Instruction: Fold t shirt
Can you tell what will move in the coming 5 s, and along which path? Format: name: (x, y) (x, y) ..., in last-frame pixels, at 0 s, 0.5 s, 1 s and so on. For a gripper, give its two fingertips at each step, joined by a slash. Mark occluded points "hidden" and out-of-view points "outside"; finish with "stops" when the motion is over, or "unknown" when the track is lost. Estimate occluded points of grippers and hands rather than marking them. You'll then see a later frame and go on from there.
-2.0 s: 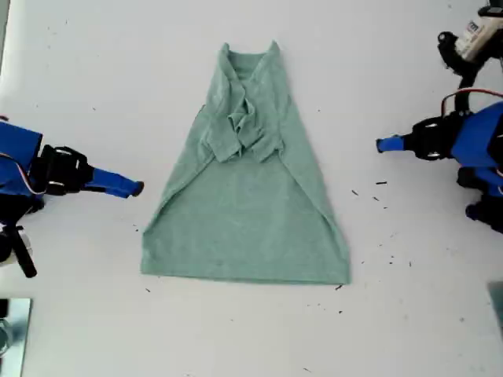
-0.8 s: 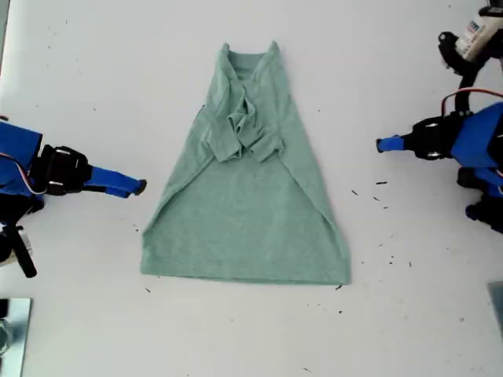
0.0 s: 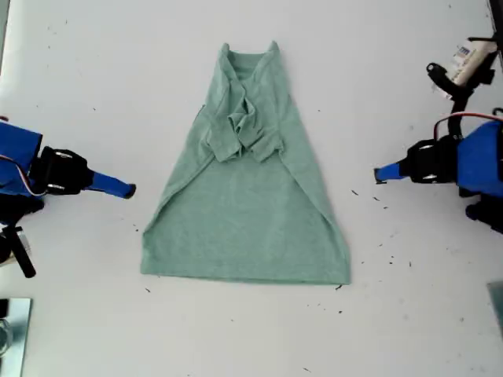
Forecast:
green t-shirt: (247, 190) (247, 190) (247, 190) (250, 191) (267, 193) (261, 194) (257, 189) stops
robot's left gripper: (131, 194)/(131, 194) (132, 192)/(132, 192) (132, 192)/(132, 192) (132, 192)/(132, 192) (132, 192)/(132, 192) (132, 192)/(132, 192) (132, 192)/(132, 192) (132, 192)/(132, 192) (132, 191)/(132, 191) (126, 225)/(126, 225) (146, 236)/(166, 238)
robot's right gripper: (381, 175)/(379, 175) (375, 196)/(366, 199) (361, 221)/(328, 240) (357, 236)/(353, 239) (367, 231)/(366, 232) (325, 228)/(324, 229) (296, 229)/(270, 241) (363, 183)/(346, 190) (393, 173)/(390, 173) stops

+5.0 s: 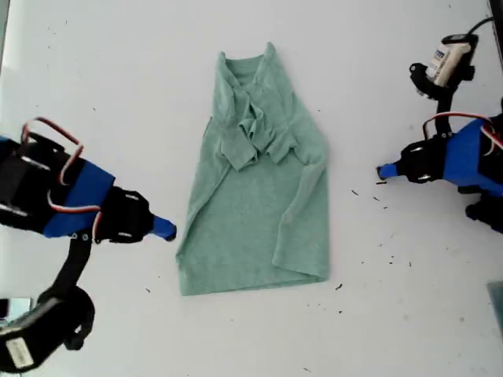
green t-shirt: (257, 189) (247, 190) (245, 188) (253, 184) (261, 180) (266, 177) stops
robot's left gripper: (146, 236)/(166, 238) (176, 249)/(194, 253) (174, 233)/(174, 233) (238, 232)/(239, 232) (273, 238)/(292, 245) (225, 208)/(242, 215) (145, 201)/(148, 201) (154, 206)/(154, 206) (219, 255)/(243, 265) (227, 260)/(251, 271) (242, 265)/(260, 274)
robot's right gripper: (392, 172)/(389, 173) (392, 172)/(390, 173) (392, 172)/(390, 173) (392, 172)/(389, 172) (392, 172)/(389, 172) (391, 171)/(389, 172) (391, 171)/(389, 172) (392, 178)/(389, 178) (328, 221)/(297, 238) (326, 239)/(298, 254) (322, 254)/(302, 263)

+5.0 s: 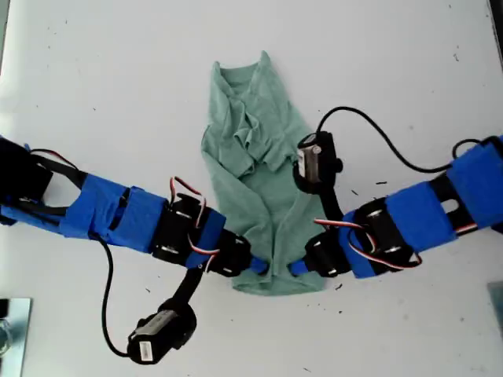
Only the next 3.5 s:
green t-shirt: (266, 178) (266, 186) (252, 234) (249, 186) (243, 169) (238, 153) (235, 146) (235, 146)
robot's left gripper: (242, 265)/(260, 274) (245, 279)/(246, 279) (220, 334)/(220, 334) (230, 240)/(231, 240) (208, 139)/(222, 138) (132, 78)/(138, 70) (128, 130)/(129, 127) (137, 175)/(140, 173)
robot's right gripper: (322, 254)/(302, 263) (318, 267)/(316, 268) (313, 292)/(311, 295) (271, 187)/(269, 188) (262, 118)/(246, 126) (318, 63)/(299, 65) (386, 99)/(383, 99) (396, 139)/(393, 138)

